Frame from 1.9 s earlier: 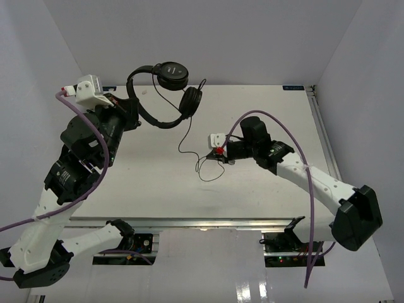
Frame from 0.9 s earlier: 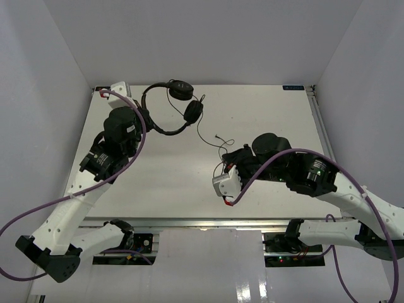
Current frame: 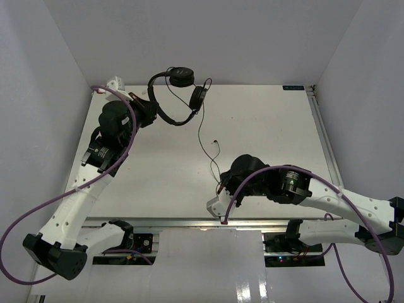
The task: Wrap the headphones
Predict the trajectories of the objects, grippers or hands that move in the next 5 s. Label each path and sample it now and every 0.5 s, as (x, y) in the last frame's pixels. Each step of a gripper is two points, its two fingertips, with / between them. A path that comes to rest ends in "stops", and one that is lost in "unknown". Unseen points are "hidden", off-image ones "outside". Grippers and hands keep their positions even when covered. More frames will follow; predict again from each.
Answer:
black wired headphones: (178, 97) (174, 93) (172, 108) (173, 131) (176, 148) (184, 160) (189, 165) (191, 165) (189, 149) (189, 134) (188, 116)
robot's left gripper: (156, 103)/(156, 103) (153, 101)/(153, 101) (150, 112)/(150, 112) (150, 133)/(150, 133) (153, 145)/(153, 145) (163, 153)/(163, 153) (170, 158)/(170, 158) (171, 157)/(171, 157) (170, 145)/(170, 145) (168, 130)/(168, 130) (169, 119)/(169, 119)
robot's right gripper: (221, 176)/(221, 176) (220, 182)/(220, 182) (212, 174)/(212, 174) (200, 151)/(200, 151) (201, 121)/(201, 121) (194, 106)/(194, 106) (198, 100)/(198, 99) (214, 112)/(214, 112) (215, 136)/(215, 136) (208, 151)/(208, 151) (205, 154)/(205, 154)

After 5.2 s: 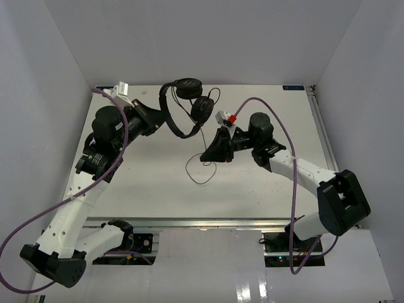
black wired headphones: (187, 107) (176, 92) (171, 88) (162, 96) (167, 118) (175, 146) (187, 158) (189, 155) (191, 150) (190, 144) (188, 132)
robot's left gripper: (168, 113)/(168, 113) (159, 104)/(159, 104) (151, 99)/(151, 99) (139, 105)/(139, 105) (142, 121)/(142, 121) (153, 146)/(153, 146) (167, 154)/(167, 154) (169, 153)/(169, 153) (169, 145)/(169, 145) (168, 142)/(168, 142) (165, 129)/(165, 129)
robot's right gripper: (200, 159)/(200, 158) (197, 165)/(197, 165) (195, 175)/(194, 175) (196, 170)/(196, 169) (201, 147)/(201, 146) (196, 132)/(196, 132) (195, 127)/(195, 127) (197, 131)/(197, 130) (197, 135)/(197, 133) (194, 147)/(193, 142) (192, 156)/(191, 154)

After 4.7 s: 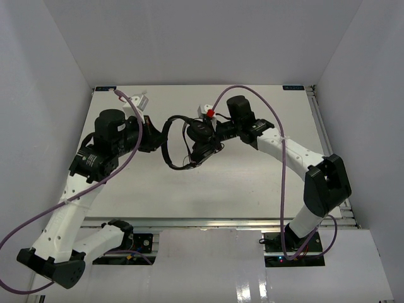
black wired headphones: (189, 141) (188, 126) (187, 111) (181, 99) (172, 94) (168, 99) (177, 136) (190, 159) (194, 158) (195, 154) (196, 146)
robot's left gripper: (167, 137)/(167, 137) (164, 122)/(164, 122) (163, 109)/(163, 109) (154, 100)/(154, 100) (143, 95)/(143, 95) (142, 104)/(142, 104) (155, 137)/(155, 137) (172, 156)/(172, 156) (172, 155)/(172, 155) (173, 145)/(173, 145) (175, 141)/(175, 141)
robot's right gripper: (192, 152)/(192, 148) (191, 156)/(191, 154) (186, 154)/(186, 153) (187, 158)/(187, 158) (195, 166)/(195, 166) (207, 169)/(207, 169) (202, 135)/(202, 135) (201, 123)/(201, 123) (206, 132)/(206, 131) (206, 142)/(206, 142) (201, 155)/(201, 154)

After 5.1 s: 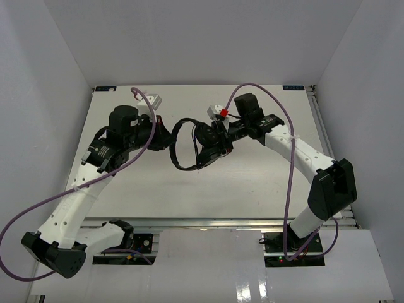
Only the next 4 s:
black wired headphones: (196, 144) (192, 139) (188, 134) (185, 136) (183, 147) (183, 159) (185, 159) stops
robot's left gripper: (175, 139)/(175, 139) (174, 131)/(174, 131) (167, 132)/(167, 132) (166, 142)/(166, 142) (167, 158)/(167, 158) (166, 172)/(166, 172) (168, 168)/(171, 166) (162, 162)/(178, 154) (153, 150)/(169, 154)
robot's right gripper: (201, 156)/(200, 154) (199, 157)/(198, 156) (199, 159)/(199, 159) (199, 162)/(199, 162) (197, 171)/(197, 171) (196, 174)/(196, 174) (198, 176)/(200, 175) (217, 168)/(224, 161) (245, 145)/(260, 130)

